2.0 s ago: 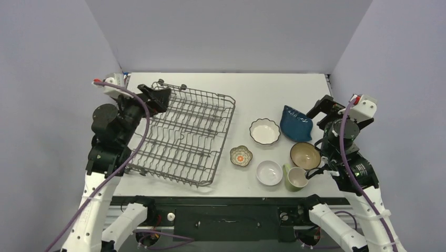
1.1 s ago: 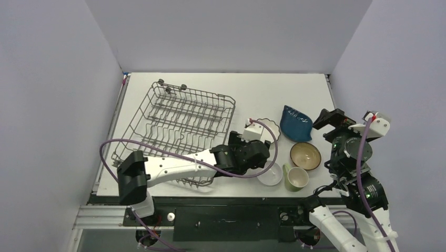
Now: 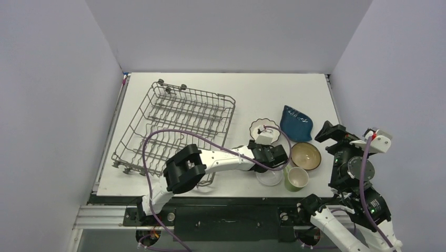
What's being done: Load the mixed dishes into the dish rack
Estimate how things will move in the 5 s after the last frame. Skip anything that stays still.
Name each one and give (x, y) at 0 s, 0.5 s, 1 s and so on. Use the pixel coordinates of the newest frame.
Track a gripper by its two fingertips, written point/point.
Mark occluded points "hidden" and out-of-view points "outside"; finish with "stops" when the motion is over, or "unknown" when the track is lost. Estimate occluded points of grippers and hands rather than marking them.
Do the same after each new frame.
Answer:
small flower-shaped patterned bowl: hidden hidden hidden hidden (230, 125) (215, 113) (208, 110) (214, 111) (217, 111) stops
robot's left gripper: (249, 156)/(254, 158) (250, 156)/(253, 157) (250, 156)/(251, 156) (254, 157)/(255, 157) (236, 124)/(237, 124) (205, 100)/(205, 99) (201, 103)/(201, 102) (211, 101)/(211, 100) (211, 104)/(211, 102) (209, 110)/(208, 106) (219, 91)/(232, 89)
robot's right gripper: (327, 121)/(353, 134) (326, 121)/(352, 134) (326, 121)/(352, 134) (325, 121)/(351, 133) (323, 120)/(349, 132) (319, 119)/(346, 131) stops

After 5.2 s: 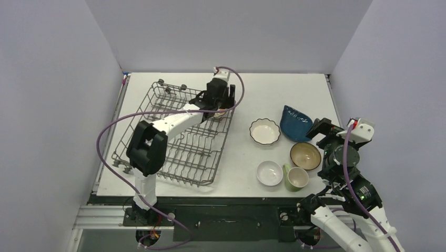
small flower-shaped patterned bowl: (220, 109) hidden hidden hidden hidden (218, 102) (219, 107) (218, 111) (214, 114) (211, 119) (211, 119)
robot's left gripper: (219, 99)/(231, 101) (217, 114)/(225, 116) (220, 112)/(227, 114) (225, 113)/(225, 113) (213, 107)/(214, 107) (217, 99)/(217, 99) (217, 105)/(217, 104) (216, 108)/(216, 107) (206, 113)/(207, 109) (197, 119)/(203, 113) (192, 115)/(205, 112)
robot's right gripper: (317, 119)/(343, 129) (317, 119)/(343, 129) (317, 119)/(343, 129) (317, 119)/(343, 129) (310, 118)/(336, 127) (297, 117)/(321, 122) stops

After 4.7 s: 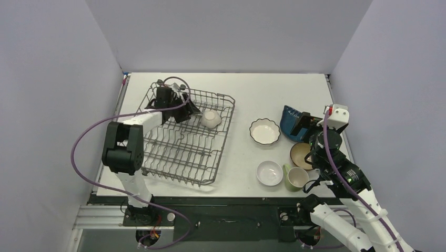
robot's left gripper: (191, 117)/(200, 112) (201, 116)/(219, 118) (234, 154)/(251, 172) (263, 174)/(270, 193) (266, 177)/(269, 194) (258, 175)/(264, 195) (224, 138)/(244, 154) (201, 137)/(221, 145) (202, 142)/(221, 149) (200, 142)/(219, 148) (190, 142)/(210, 144)
robot's right gripper: (297, 117)/(321, 122) (299, 117)/(323, 123) (305, 118)/(329, 125) (307, 119)/(331, 126) (308, 119)/(331, 127) (306, 119)/(330, 127) (272, 136)/(296, 137) (273, 156)/(288, 155) (269, 163)/(278, 163) (253, 172)/(262, 169) (253, 173)/(258, 172)

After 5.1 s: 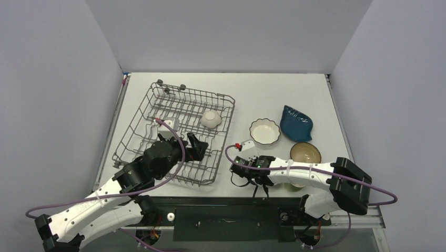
plain white round bowl: (269, 173) (263, 168) (245, 146) (235, 145) (235, 145) (235, 145) (234, 145) (227, 143) (207, 134) hidden hidden
robot's left gripper: (187, 141)/(207, 143) (182, 140)/(202, 140) (187, 139)/(203, 133) (212, 144)/(221, 135) (224, 154)/(235, 147) (227, 150)/(234, 147) (227, 149)/(233, 146) (222, 147)/(228, 145) (198, 137)/(207, 135) (174, 116)/(186, 117) (177, 103)/(186, 108)
robot's right gripper: (254, 173)/(258, 172) (251, 171)/(253, 170) (235, 155)/(237, 153) (227, 161)/(228, 159) (227, 163)/(228, 161) (227, 163)/(228, 161) (226, 162)/(227, 160) (222, 160)/(226, 150) (227, 155)/(241, 135) (262, 134)/(285, 126) (267, 136)/(288, 129)

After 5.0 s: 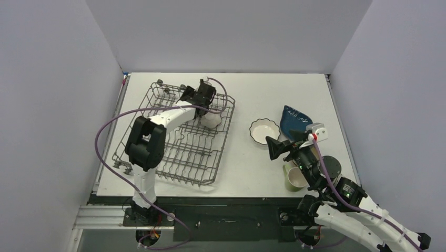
robot's left gripper: (178, 103)/(186, 109) (178, 106)/(185, 112) (178, 106)/(186, 112) (181, 110)/(193, 118) (180, 110)/(196, 120) (180, 108)/(199, 116) (181, 126)/(201, 128) (189, 140)/(206, 141) (192, 140)/(208, 142) stops
robot's right gripper: (267, 136)/(288, 129) (266, 137)/(288, 130) (266, 137)/(288, 130) (265, 137)/(287, 130) (264, 137)/(286, 130) (263, 137)/(285, 130) (263, 136)/(285, 133) (283, 130)/(304, 137) (297, 148)/(315, 159) (280, 162)/(297, 170) (289, 163)/(300, 168)

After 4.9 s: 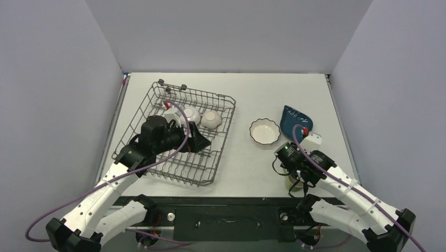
light green mug: (296, 178) (296, 178) (296, 178) (288, 165) (270, 154) (248, 145) (233, 139) (228, 143) (228, 152) (223, 155) (219, 156)
robot's left gripper: (194, 140)/(210, 142) (194, 140)/(210, 142) (193, 141)/(209, 142) (193, 141)/(209, 142) (190, 140)/(206, 140) (198, 136)/(211, 137) (216, 138)/(227, 153) (211, 138)/(223, 159) (202, 136)/(215, 156) (215, 146)/(223, 170) (216, 145)/(223, 170)
robot's right gripper: (289, 163)/(301, 167) (286, 172)/(296, 175) (287, 174)/(291, 175) (285, 165)/(287, 165) (264, 150)/(266, 151) (248, 139)/(249, 139) (239, 133)/(239, 134) (233, 137)/(233, 138) (233, 149)/(233, 149) (230, 151)/(229, 151) (226, 152)/(225, 152)

